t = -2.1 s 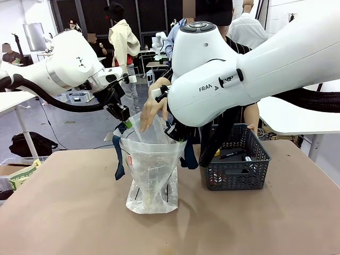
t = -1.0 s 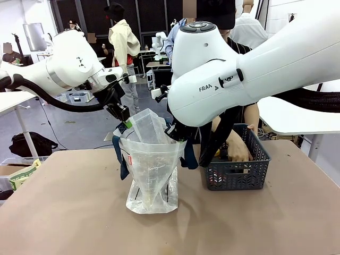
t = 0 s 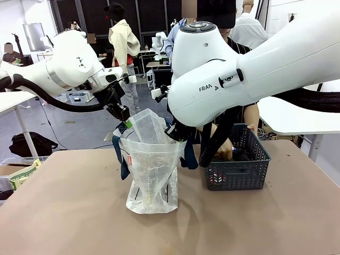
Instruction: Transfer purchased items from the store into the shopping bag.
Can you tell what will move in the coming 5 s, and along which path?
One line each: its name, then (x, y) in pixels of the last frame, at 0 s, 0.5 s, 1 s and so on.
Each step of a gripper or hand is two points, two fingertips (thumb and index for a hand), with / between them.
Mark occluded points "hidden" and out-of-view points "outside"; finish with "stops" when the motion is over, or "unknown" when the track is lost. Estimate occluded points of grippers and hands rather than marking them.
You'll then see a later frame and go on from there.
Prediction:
black marker: (228, 154) (226, 149) (225, 146) hidden (150, 138) (150, 194) hidden hidden hidden hidden hidden
white marker with blue tip: (229, 150) (223, 144) (219, 141) hidden (151, 132) hidden hidden hidden hidden hidden hidden
hand on the left: (233, 150)/(229, 159) (229, 145)/(226, 154) (211, 133)/(206, 140) (176, 117)/(168, 123) (156, 133)/(144, 137) (176, 122)/(156, 131) (219, 132)/(211, 139) (228, 151)/(224, 159) (226, 163)/(224, 171) (223, 168)/(213, 171) (195, 152)/(184, 155)

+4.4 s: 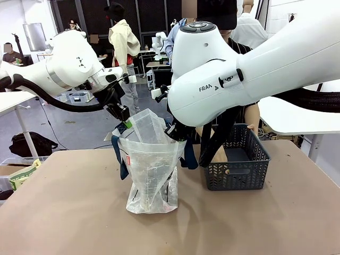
dark gray plastic basket: (234, 158) (234, 158) (234, 158) (234, 158) (234, 158) (233, 155) (226, 141) (219, 130) (240, 121) (252, 106) (261, 96)
hand on the left: (228, 172)/(218, 174) (201, 156)/(190, 159) (173, 140)/(161, 143) (157, 130)/(143, 133) outside outside (197, 113)/(193, 133) (191, 106)/(190, 121) (208, 105)/(215, 113) (226, 98)/(237, 105) (244, 90)/(255, 95)
hand on the right: (248, 127)/(255, 137) (248, 127)/(255, 137) (248, 127)/(255, 137) (248, 127)/(255, 137) (248, 127)/(255, 137) (246, 124)/(254, 134) (239, 112)/(248, 121) (229, 104)/(237, 112) outside outside outside
robot's left gripper: (130, 127)/(130, 127) (130, 127)/(130, 127) (130, 127)/(130, 127) (130, 127)/(130, 127) (132, 127)/(132, 127) (141, 125)/(141, 125) (144, 125)/(144, 125) (147, 123)/(147, 123) (149, 123)/(148, 124) (149, 120)/(149, 122) (150, 112)/(153, 116)
robot's right gripper: (182, 143)/(181, 144) (182, 143)/(181, 144) (182, 143)/(181, 144) (182, 143)/(181, 144) (176, 143)/(175, 143) (160, 140)/(159, 140) (152, 140)/(152, 140) (141, 141)/(141, 141) (135, 142)/(135, 142) (134, 142)/(134, 142) (132, 142)/(132, 142)

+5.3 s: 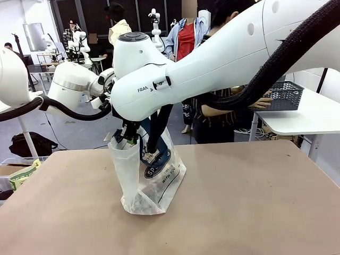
translucent shopping bag with navy handles: (147, 166) (147, 166) (146, 166) (146, 166) (147, 166) (147, 165) (147, 165) (147, 165) (147, 165) (126, 155) (99, 142)
dark gray plastic basket: (274, 96) (292, 96) (302, 100) stops
hand on the left: (261, 92)/(273, 99) (279, 88)/(294, 92) (291, 92)/(306, 96) (291, 96)/(305, 101) stops
hand on the right: outside outside outside outside outside outside (276, 88)/(278, 92) outside (263, 78)/(260, 81) outside outside
robot's left gripper: (151, 113)/(154, 116) (153, 118)/(154, 121) (155, 122)/(155, 124) (155, 124)/(155, 124) (155, 124)/(155, 124) (156, 124)/(156, 124) (156, 123)/(156, 123) (156, 124)/(156, 124) (154, 124)/(154, 124) (150, 120)/(150, 120) (119, 105)/(119, 105)
robot's right gripper: (131, 142)/(131, 143) (130, 142)/(129, 143) (129, 143)/(129, 143) (129, 143)/(129, 143) (130, 138)/(127, 142) (140, 116)/(130, 129) (185, 94)/(167, 110) (258, 102)/(234, 113) (320, 132)/(289, 135) (317, 138)/(287, 137) (320, 139)/(289, 138)

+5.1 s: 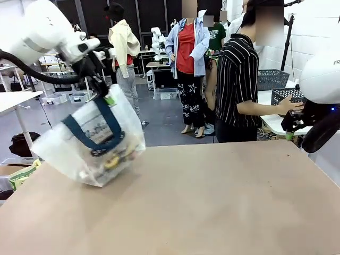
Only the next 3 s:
translucent shopping bag with navy handles: (93, 140) (54, 149) (38, 166) (39, 164) stops
dark gray plastic basket: (269, 80) (280, 82) (282, 92) stops
small round yellow item: (112, 162) (72, 171) (61, 184) stops
hand on the right: outside (265, 85)/(268, 76) (269, 92)/(273, 82) (269, 95)/(273, 85) (262, 96)/(265, 91) (260, 99)/(263, 97) (261, 102)/(263, 102)
robot's left gripper: (110, 104)/(110, 104) (63, 110)/(63, 110) (48, 119)/(47, 119) (50, 108)/(41, 111) (84, 85)/(67, 85) (132, 93)/(118, 89) (154, 114)/(142, 112)

